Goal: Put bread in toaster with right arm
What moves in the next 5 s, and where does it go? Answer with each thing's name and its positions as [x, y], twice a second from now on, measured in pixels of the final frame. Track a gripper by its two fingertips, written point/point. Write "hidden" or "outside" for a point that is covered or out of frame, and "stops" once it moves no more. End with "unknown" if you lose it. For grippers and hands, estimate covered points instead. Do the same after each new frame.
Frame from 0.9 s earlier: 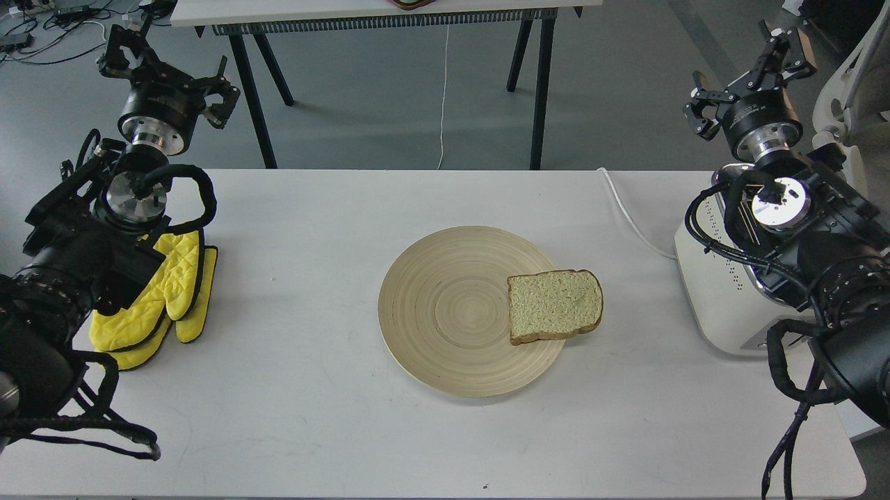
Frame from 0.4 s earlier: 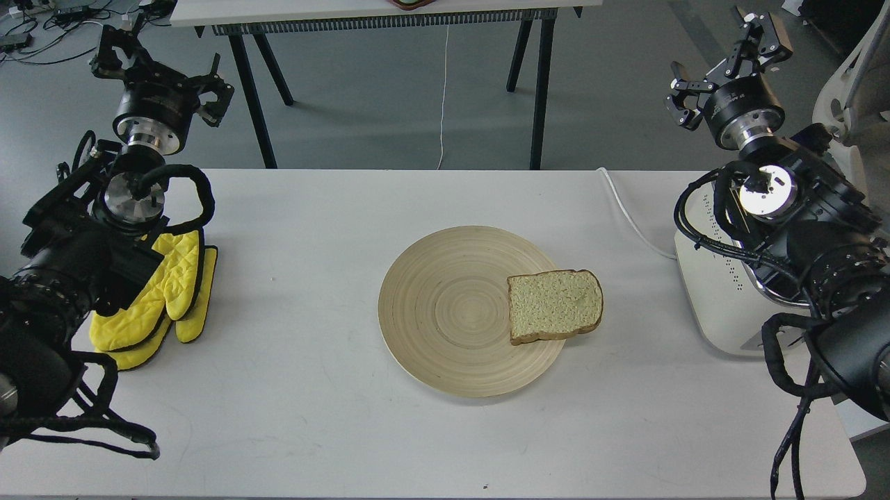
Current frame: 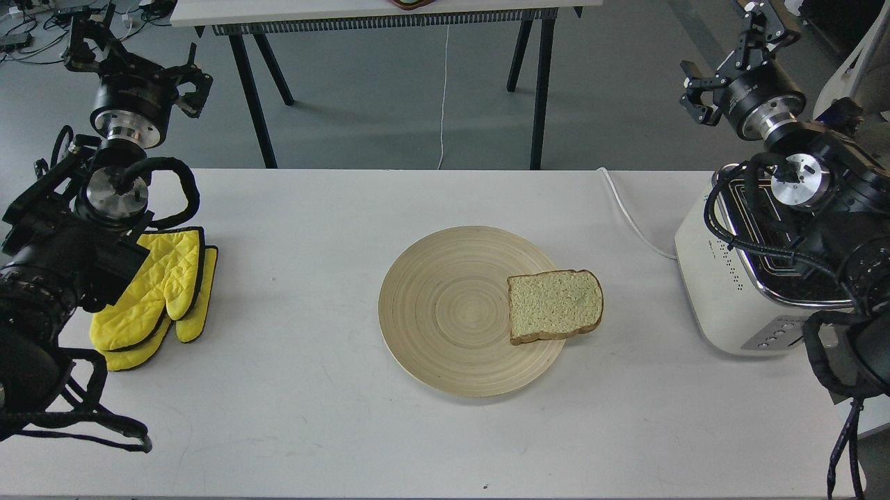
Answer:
slice of bread: [553, 306] [553, 306] [553, 306] [553, 306] [562, 290] [575, 265] [599, 234] [763, 179] [808, 190] [796, 213] [778, 224]
robot's left gripper: [119, 23]/[189, 61] [132, 33]/[200, 71] [135, 35]/[202, 73] [135, 35]/[202, 73] [140, 36]/[206, 76] [140, 36]/[206, 75] [140, 36]/[206, 75] [149, 37]/[214, 76] stops
robot's right gripper: [733, 4]/[686, 62] [715, 57]/[668, 118] [643, 191]/[635, 240] [609, 250]/[616, 289] [587, 274]/[594, 298] [578, 289]/[578, 289] [624, 223]/[624, 223] [816, 121]/[816, 121] [839, 168]/[839, 168] [815, 193]/[839, 202] [808, 133]/[852, 161]

